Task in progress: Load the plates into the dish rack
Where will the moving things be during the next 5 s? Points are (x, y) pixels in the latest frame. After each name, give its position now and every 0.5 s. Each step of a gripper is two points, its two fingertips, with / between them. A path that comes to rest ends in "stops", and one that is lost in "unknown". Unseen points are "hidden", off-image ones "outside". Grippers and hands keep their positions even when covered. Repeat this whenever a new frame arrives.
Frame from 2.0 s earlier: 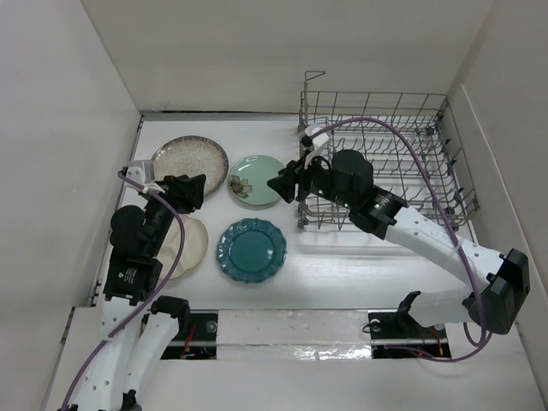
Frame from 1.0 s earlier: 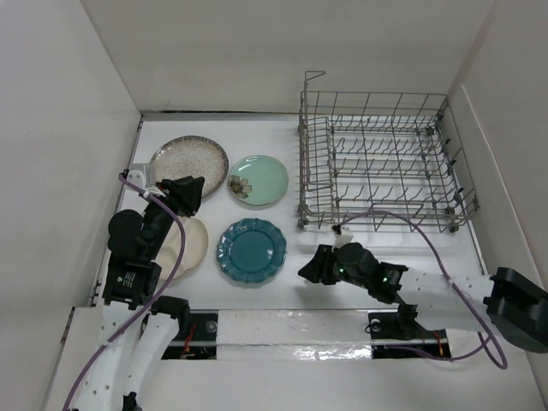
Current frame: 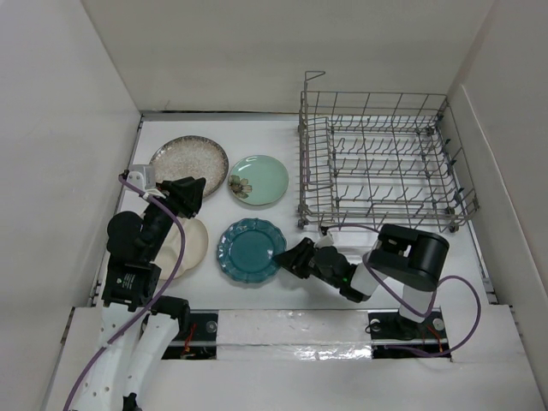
teal scalloped plate: (252, 250) (248, 250) (256, 266) (262, 201) (370, 117) (399, 127) (377, 145) (363, 157) (354, 166) stops
robot's left gripper: (193, 177)/(203, 177) (193, 177)/(203, 177) (193, 177)/(203, 178) (191, 177)/(201, 178) (191, 177)/(201, 178) (191, 177)/(201, 178) (192, 177)/(202, 178) (192, 177)/(202, 178) (192, 177)/(202, 178) (193, 177)/(200, 178) (173, 178)/(176, 178)
robot's right gripper: (273, 257)/(277, 261) (272, 258)/(272, 258) (281, 268)/(281, 268) (297, 203)/(297, 203) (413, 123)/(413, 123) (417, 139)/(417, 139) (394, 149)/(394, 149) (379, 158)/(379, 158) (362, 162)/(367, 163) (352, 143)/(352, 143) (230, 222)/(236, 219)

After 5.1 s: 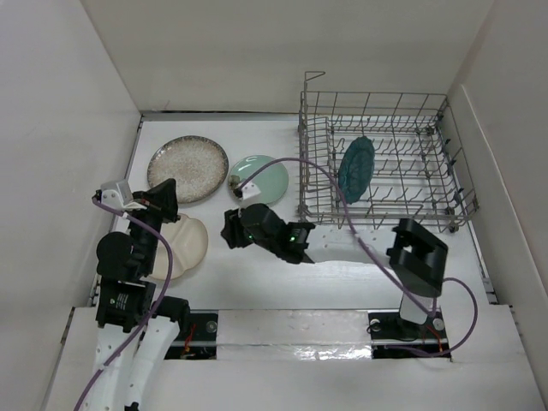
cream divided plate: (176, 247) (176, 247) (177, 248) (188, 253) (224, 231) (255, 195) (356, 127) (394, 125) (422, 128) (406, 138) (395, 152)
robot's left gripper: (171, 178)/(173, 178) (168, 179)/(175, 178) (168, 180)/(175, 178) (168, 180)/(175, 179) (168, 180)/(175, 178) (168, 180)/(175, 179) (170, 180)/(177, 179) (173, 180)/(180, 179) (173, 180)/(181, 179) (178, 180)/(185, 180) (179, 181)/(186, 180)
robot's right gripper: (223, 231)/(234, 226) (199, 238)/(213, 233) (200, 237)/(203, 236) (215, 235)/(216, 235) (246, 207)/(248, 207) (275, 173)/(276, 173) (394, 118)/(396, 118) (438, 132)/(440, 133) (472, 128)/(474, 129) (447, 123)/(449, 123) (428, 131)/(429, 131)

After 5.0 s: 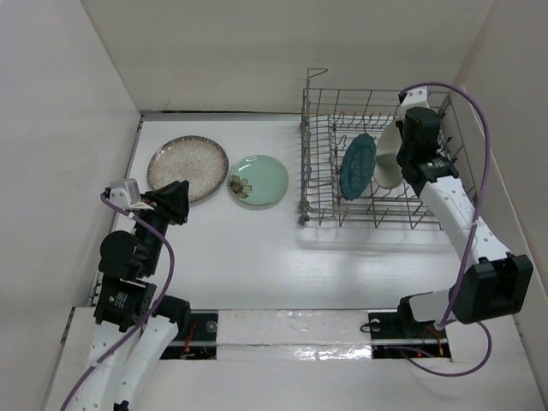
robot's left gripper: (179, 181)/(186, 180) (181, 181)/(188, 181) (181, 181)/(188, 181) (182, 181)/(189, 181) (182, 181)/(189, 181) (188, 180)/(191, 180) (204, 181)/(208, 180) (229, 195)/(237, 190) (230, 208)/(240, 198) (238, 205)/(245, 196) (243, 199)/(247, 193)
robot's right gripper: (426, 132)/(428, 131) (428, 129)/(429, 129) (423, 133)/(425, 132) (405, 135)/(414, 133) (401, 140)/(418, 139) (351, 133)/(351, 133) (263, 186)/(263, 186) (288, 194)/(288, 194) (296, 198)/(296, 198) (302, 196)/(302, 196) (306, 196)/(306, 196)

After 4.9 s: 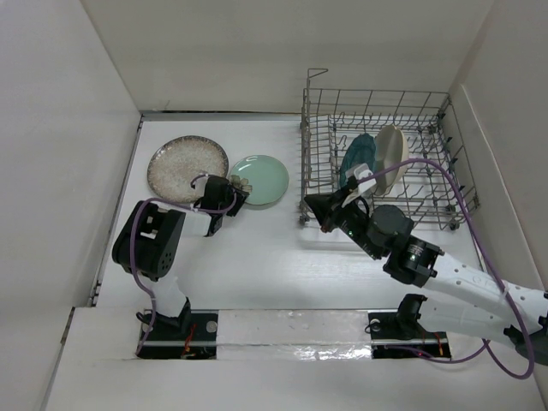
light green flower plate: (259, 180) (258, 185) (250, 194) (241, 200) (238, 206) (238, 197) (239, 201) (237, 203) (234, 198) (270, 156) (372, 114)
robot's left gripper: (243, 199)/(247, 193) (244, 198)/(246, 196) (229, 206)/(231, 205) (216, 209)/(218, 207) (212, 216)/(214, 215) (209, 210)/(211, 209) (209, 208)/(211, 207) (203, 210)/(206, 209) (195, 193)/(209, 188) (179, 174)/(205, 165) (191, 173)/(198, 173)
robot's right gripper: (305, 195)/(305, 195) (309, 196)/(309, 196) (301, 198)/(301, 198) (274, 205)/(284, 198) (255, 184)/(269, 170) (252, 190)/(261, 174) (252, 191)/(259, 175) (255, 193)/(255, 193) (256, 188)/(256, 188) (283, 158)/(283, 158) (393, 112)/(393, 112)

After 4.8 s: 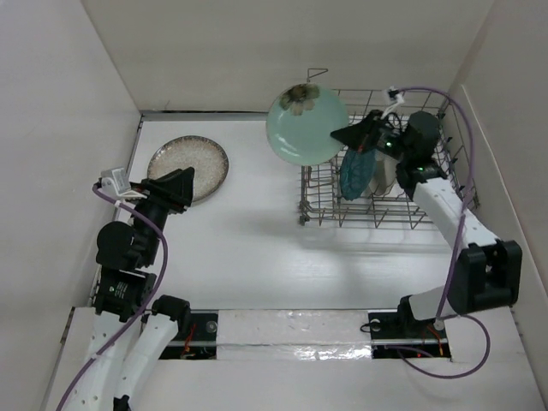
light green flower plate: (307, 124) (458, 103) (447, 139) (433, 152) (418, 159) (415, 168) stops
robot's left gripper: (181, 168)/(191, 167) (195, 183)/(202, 184) (199, 193)/(207, 195) (200, 198)/(208, 201) (197, 199)/(206, 201) (196, 198)/(201, 199) (207, 191)/(210, 191) (205, 190)/(217, 178) (166, 206)/(170, 198) (171, 206)/(174, 198) (174, 202)/(177, 197)
robot's right gripper: (332, 132)/(332, 132) (469, 126)/(469, 126) (461, 157)/(461, 157) (447, 165)/(447, 165) (436, 167)/(436, 167) (422, 170)/(433, 174) (417, 148)/(417, 148) (306, 200)/(308, 199) (279, 242)/(284, 234) (269, 253)/(274, 245) (267, 254)/(272, 246)

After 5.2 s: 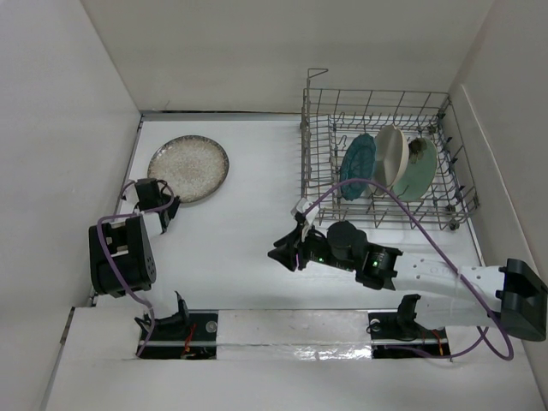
large speckled beige plate: (188, 170) (200, 182) (212, 197) (214, 195) (213, 198) (214, 206) (233, 214) (244, 220) (249, 226) (238, 227) (232, 246)
robot's left gripper: (176, 201)/(177, 199) (188, 215)/(189, 213) (187, 234)/(193, 223) (192, 224)/(194, 221) (187, 224)/(188, 221) (180, 231)/(182, 228) (199, 237)/(201, 235) (213, 242)/(214, 240) (216, 244)/(218, 242) (208, 256)/(210, 254) (164, 224)/(180, 215)
robot's right gripper: (267, 252)/(272, 245) (270, 246)/(276, 239) (272, 243)/(278, 236) (273, 241)/(279, 234) (273, 239)/(279, 232) (241, 254)/(248, 250) (247, 262)/(262, 267) (255, 249)/(265, 262) (258, 243)/(264, 255) (255, 244)/(255, 246) (247, 255)/(249, 257)

